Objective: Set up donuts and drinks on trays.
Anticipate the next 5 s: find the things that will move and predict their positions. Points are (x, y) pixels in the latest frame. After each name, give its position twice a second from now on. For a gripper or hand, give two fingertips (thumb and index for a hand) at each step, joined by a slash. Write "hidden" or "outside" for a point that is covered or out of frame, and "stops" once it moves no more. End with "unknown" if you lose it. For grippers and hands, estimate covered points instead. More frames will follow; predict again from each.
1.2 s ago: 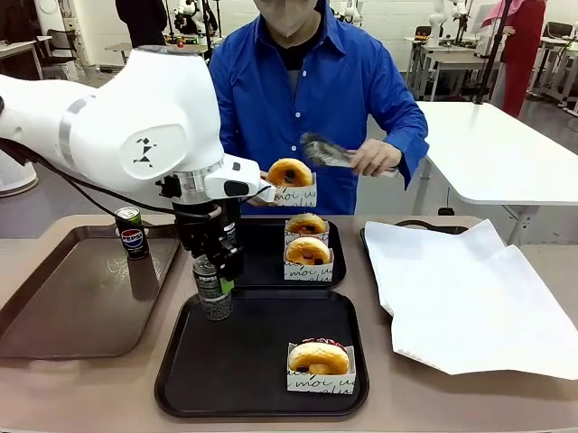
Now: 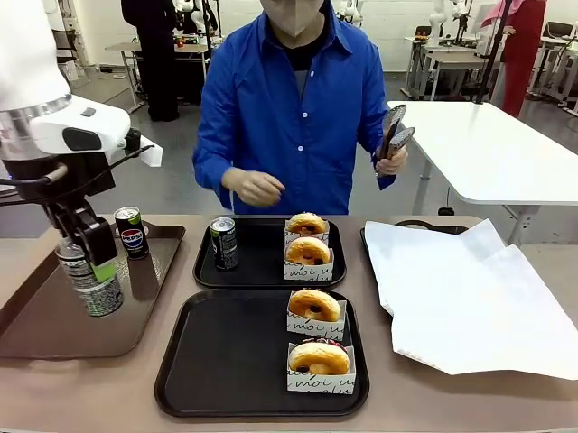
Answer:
black Pepsi can: (90, 277) (130, 286) (175, 298) (220, 309) (224, 309) stops
metal tongs: (391, 139) (379, 141) (367, 139) (355, 138) (361, 144) stops
hand on the right: (378, 151)/(382, 161) (365, 152)/(368, 162) (353, 150)/(355, 161) (340, 149)/(343, 160) (348, 153)/(351, 165) (354, 157)/(357, 169) (355, 156)/(358, 168) (354, 155)/(357, 167) stops
robot's left gripper: (103, 276)/(86, 258) (149, 267)/(131, 250) (213, 295)/(195, 280) (233, 309)/(216, 295) (244, 307)/(219, 287) (242, 296)/(211, 274) (203, 271)/(164, 253) (184, 272)/(143, 256) (187, 268)/(146, 253) (119, 173)/(88, 197) (11, 170)/outside

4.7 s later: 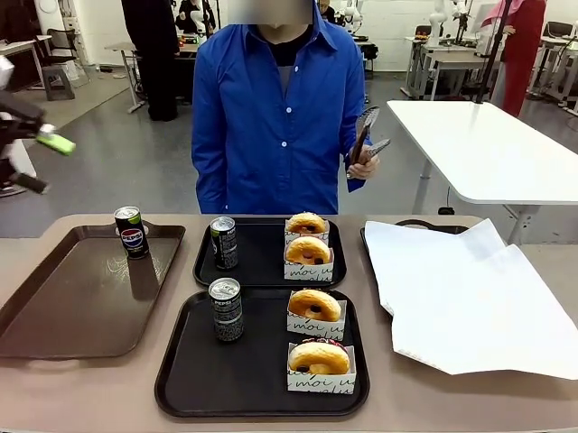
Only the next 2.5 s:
robot's left gripper: (72, 155)/(50, 190) outside outside outside stops

